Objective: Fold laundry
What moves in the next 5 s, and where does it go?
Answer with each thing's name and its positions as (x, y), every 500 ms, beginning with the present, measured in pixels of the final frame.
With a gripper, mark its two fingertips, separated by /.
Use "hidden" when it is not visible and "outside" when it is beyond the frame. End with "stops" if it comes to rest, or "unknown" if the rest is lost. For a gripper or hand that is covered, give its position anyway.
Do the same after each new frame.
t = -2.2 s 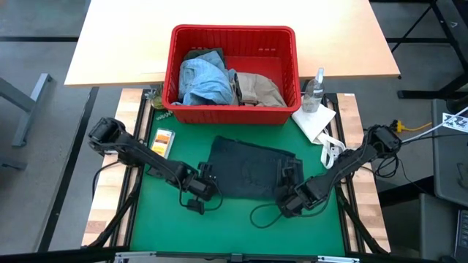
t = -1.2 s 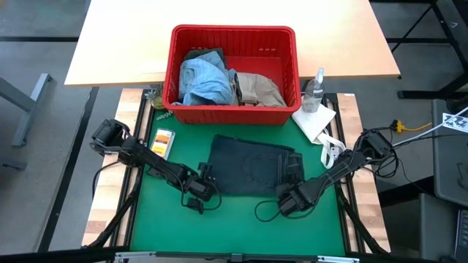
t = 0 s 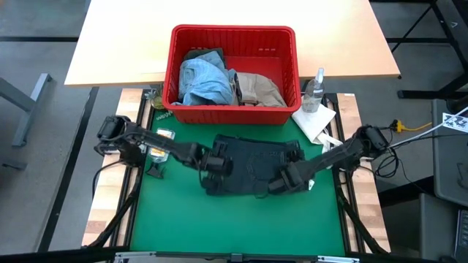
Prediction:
dark denim jeans: (256, 166) (257, 166) (257, 165) (257, 165) (255, 165) (254, 164) (246, 160) (239, 157) stops
left gripper: (219, 152)/(222, 153) (217, 138)/(220, 139) (214, 138)/(220, 138) (206, 136)/(212, 139) (195, 133)/(199, 140) (185, 130)/(186, 142) stops
right gripper: (292, 154)/(295, 154) (288, 145)/(291, 145) (287, 145)/(293, 145) (281, 147)/(287, 148) (272, 151)/(276, 152) (263, 154)/(264, 157) (253, 151)/(253, 155) (246, 147)/(246, 150) (245, 145)/(245, 149) stops

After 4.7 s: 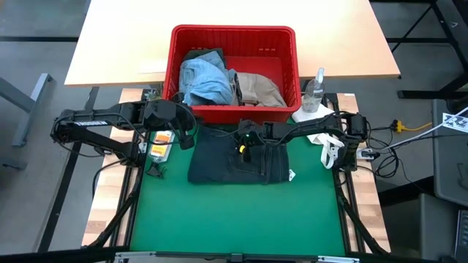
light blue jeans: (206, 82) (206, 82) (206, 82) (206, 82) (206, 82) (206, 82) (206, 82) (205, 81) (205, 78) (207, 73) (202, 97)
left gripper: (184, 128)/(184, 142) (184, 127)/(184, 141) (186, 126)/(187, 140) (195, 96)/(202, 109) (190, 84)/(198, 98) (189, 85)/(197, 98) (197, 89)/(202, 99) (199, 84)/(201, 88) (198, 55)/(200, 59) (193, 31)/(194, 35) (192, 73)/(191, 78)
right gripper: (245, 145)/(245, 149) (247, 140)/(247, 145) (259, 140)/(260, 148) (265, 137)/(265, 148) (265, 137)/(265, 148) (265, 137)/(265, 148) (265, 137)/(265, 148) (264, 136)/(264, 146) (260, 125)/(259, 138) (259, 105)/(254, 122) (266, 96)/(260, 109)

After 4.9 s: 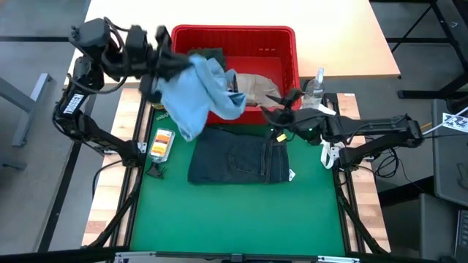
light blue jeans: (201, 92) (204, 118) (210, 127) (210, 127) (210, 127) (210, 127) (210, 127) (216, 128) (237, 127) (250, 124) (252, 121)
left gripper: (190, 61)/(189, 66) (200, 121)/(199, 126) (206, 100)/(206, 115) (204, 97)/(206, 112) (203, 105)/(204, 120) (203, 108)/(204, 123) (203, 108)/(204, 123) (203, 108)/(204, 123) (203, 105)/(204, 120) (204, 101)/(206, 114) (206, 97)/(209, 109)
right gripper: (266, 96)/(260, 109) (266, 96)/(261, 109) (261, 110)/(257, 124) (243, 127)/(241, 140) (237, 136)/(235, 148) (236, 142)/(234, 153) (237, 144)/(236, 148) (254, 136)/(253, 140) (285, 117)/(285, 121) (302, 107)/(302, 110) (306, 105)/(306, 109)

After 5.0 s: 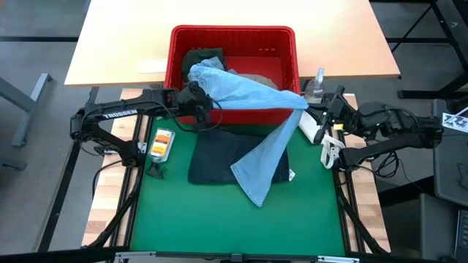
light blue jeans: (252, 121) (258, 117) (264, 113) (260, 118) (240, 136) (221, 150) (213, 160) (214, 164) (216, 169) (218, 171) (224, 174)
left gripper: (206, 97)/(209, 109) (205, 98)/(207, 106) (203, 98)/(204, 104) (200, 111)/(199, 115) (188, 148)/(186, 151) (176, 187)/(173, 190) (172, 205)/(169, 207) (171, 208)/(168, 210) (170, 211)/(167, 213) (179, 200)/(166, 209) (184, 188)/(170, 200)
right gripper: (306, 105)/(306, 109) (317, 104)/(317, 108) (328, 104)/(328, 108) (331, 111)/(332, 116) (318, 132)/(321, 136) (298, 157)/(300, 161) (281, 181)/(282, 184) (275, 194)/(277, 197) (270, 207)/(272, 210) (267, 200)/(276, 212) (270, 175)/(278, 188)

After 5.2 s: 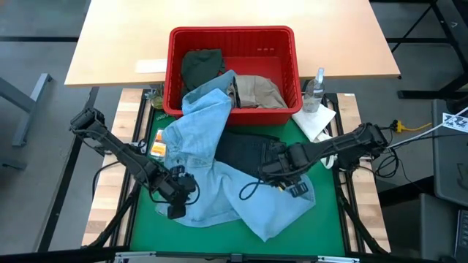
light blue jeans: (224, 174) (224, 174) (224, 174) (225, 175) (227, 178) (229, 178) (230, 178) stops
left gripper: (188, 184)/(175, 197) (192, 175)/(182, 189) (192, 174)/(182, 188) (206, 164)/(200, 178) (211, 164)/(206, 177) stops
right gripper: (268, 169)/(276, 182) (271, 164)/(276, 177) (278, 172)/(282, 180) (287, 183)/(290, 185) (308, 212)/(311, 213) (320, 216)/(323, 218) (328, 219)/(333, 222) (327, 217)/(338, 223) (329, 228)/(342, 235) (327, 231)/(339, 238) (319, 228)/(330, 235)

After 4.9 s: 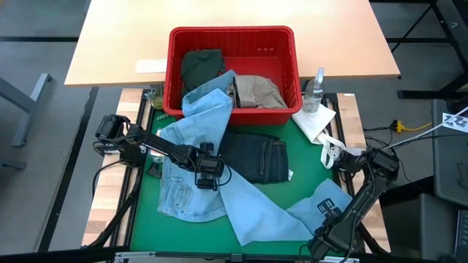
light blue jeans: (234, 178) (233, 178) (233, 178) (233, 178) (233, 178) (233, 178) (232, 178) (230, 178) (229, 177) (226, 176) (224, 171)
left gripper: (211, 164)/(206, 177) (207, 160)/(203, 173) (204, 156)/(199, 170) (202, 155)/(197, 169) (202, 155)/(197, 169) (202, 155)/(197, 169) (201, 156)/(196, 170) (195, 163)/(188, 176) (188, 170)/(180, 183) (183, 179)/(172, 191) (176, 190)/(164, 200)
right gripper: (322, 233)/(333, 240) (306, 207)/(317, 215) (297, 189)/(307, 199) (302, 196)/(312, 206) (314, 218)/(326, 227) (315, 231)/(328, 239) (311, 234)/(323, 241) (311, 226)/(320, 231) (311, 219)/(316, 222) (308, 203)/(311, 205) (305, 163)/(308, 165)

